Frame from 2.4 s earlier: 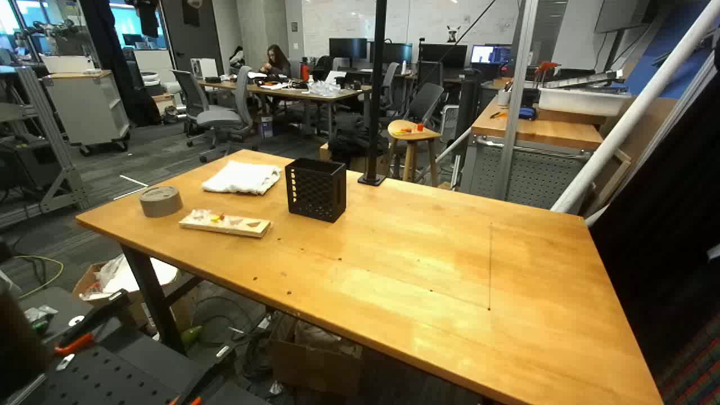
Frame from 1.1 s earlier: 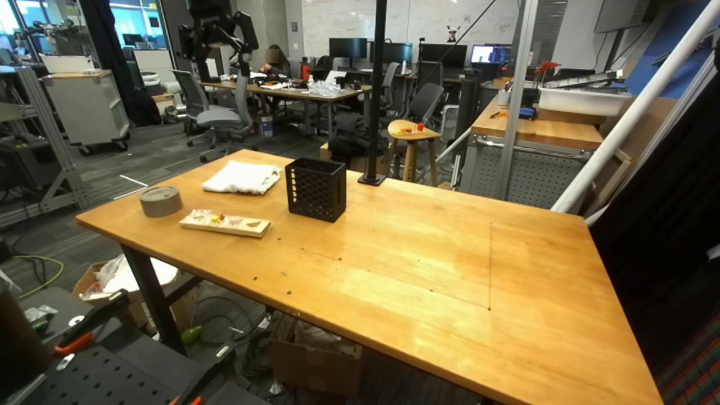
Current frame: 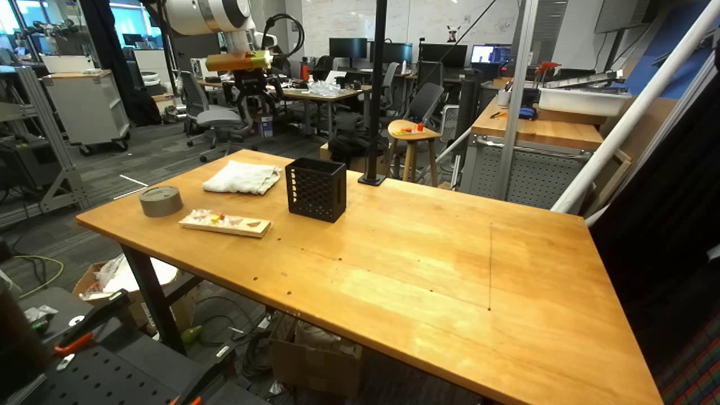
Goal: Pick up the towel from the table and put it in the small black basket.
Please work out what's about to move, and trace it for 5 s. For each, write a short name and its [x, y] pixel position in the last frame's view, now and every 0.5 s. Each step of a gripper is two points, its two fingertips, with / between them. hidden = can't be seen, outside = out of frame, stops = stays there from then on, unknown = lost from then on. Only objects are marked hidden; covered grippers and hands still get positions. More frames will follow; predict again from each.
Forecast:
white towel: [242, 178] [242, 178] [242, 178] [242, 178] [242, 179] [241, 178] [246, 171] [256, 152] [280, 139] [303, 128] [312, 145]
gripper: [277, 116]/[247, 119] [271, 135]/[242, 137] [258, 158]/[230, 157] [254, 181]/[226, 179] [251, 183]/[229, 181] [242, 183]/[236, 183] [244, 172]/[243, 172] [253, 150]/[252, 150] [272, 133]/[271, 133] [305, 129]/[304, 129] [320, 151]/[319, 151]

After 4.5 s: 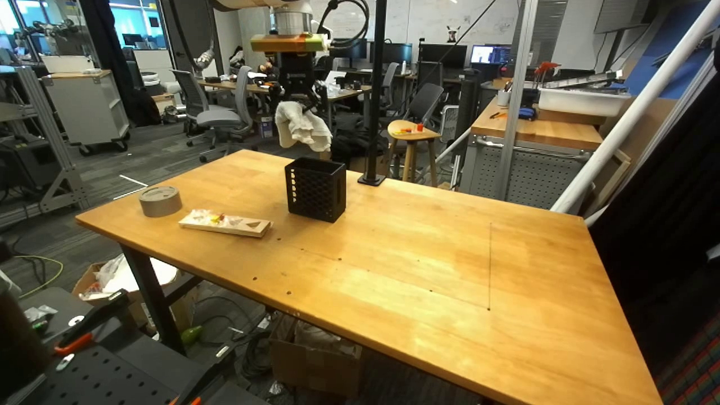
white towel: [303, 127] [312, 144] [321, 161] [317, 163] [322, 170] stops
gripper: [303, 128]/[302, 128] [319, 149]/[318, 149] [319, 163]/[318, 163] [311, 165]/[310, 165] [317, 175]/[316, 175] [317, 174]/[316, 174] [313, 170]/[312, 170] [312, 177]/[312, 177] [313, 180]/[312, 179] [317, 180]/[308, 177] [328, 168]/[301, 162]

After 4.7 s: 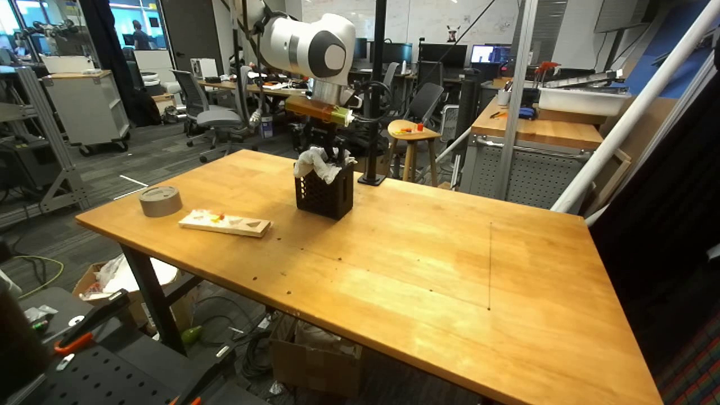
gripper: [322, 175]/[305, 171] [331, 161]/[299, 157] [334, 146]/[312, 145] [322, 144]/[320, 144] [319, 149]/[319, 149] [322, 162]/[321, 162] [322, 178]/[321, 178] [313, 187]/[313, 187] [313, 186]/[313, 186] [313, 171]/[312, 171] [307, 156]/[307, 156]

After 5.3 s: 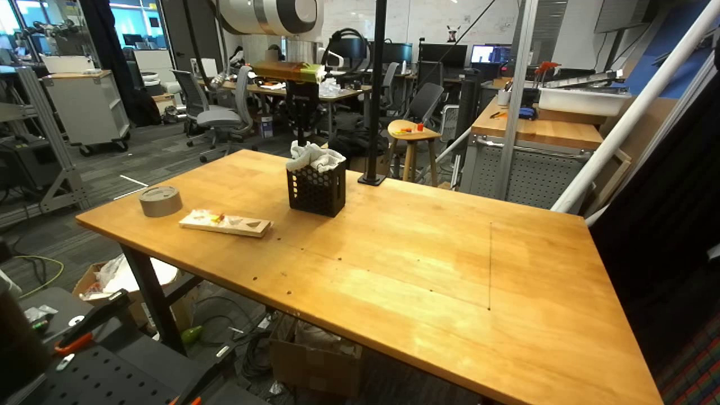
white towel: [315, 169] [315, 169] [315, 169] [316, 170] [316, 171] [316, 172] [312, 179] [307, 184] [307, 181] [305, 175] [305, 175]
gripper: [304, 147]/[303, 147] [292, 146]/[292, 146] [291, 158]/[291, 158] [301, 163]/[301, 163] [314, 160]/[313, 160] [317, 165]/[317, 165] [309, 183]/[309, 183] [302, 193]/[302, 193] [305, 175]/[304, 175] [302, 142]/[301, 142] [298, 127]/[297, 127]

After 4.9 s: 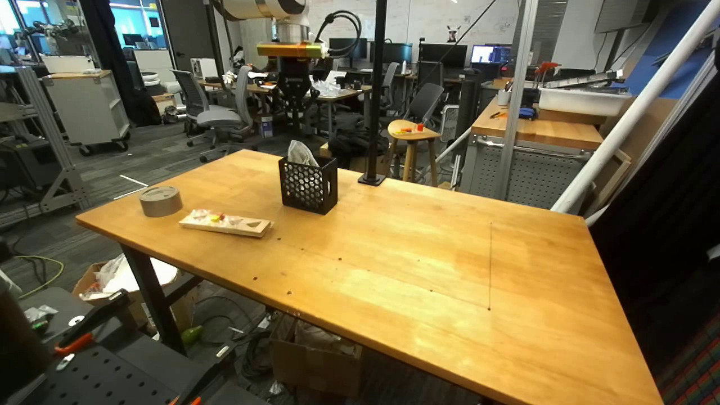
gripper: [298, 128]/[298, 128] [299, 134]/[298, 134] [300, 144]/[300, 144] [303, 151]/[302, 151] [302, 155]/[302, 155] [303, 155]/[303, 155] [304, 157]/[304, 157] [303, 161]/[302, 161] [303, 167]/[302, 167] [305, 180]/[305, 180] [305, 184]/[304, 184]

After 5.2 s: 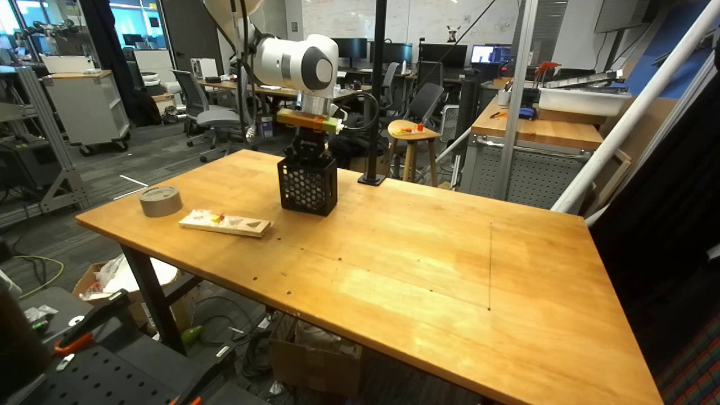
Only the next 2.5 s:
gripper: [305, 187]/[304, 186] [305, 190]/[304, 190] [308, 180]/[308, 180] [316, 150]/[316, 150] [327, 136]/[325, 136] [336, 120]/[318, 121]

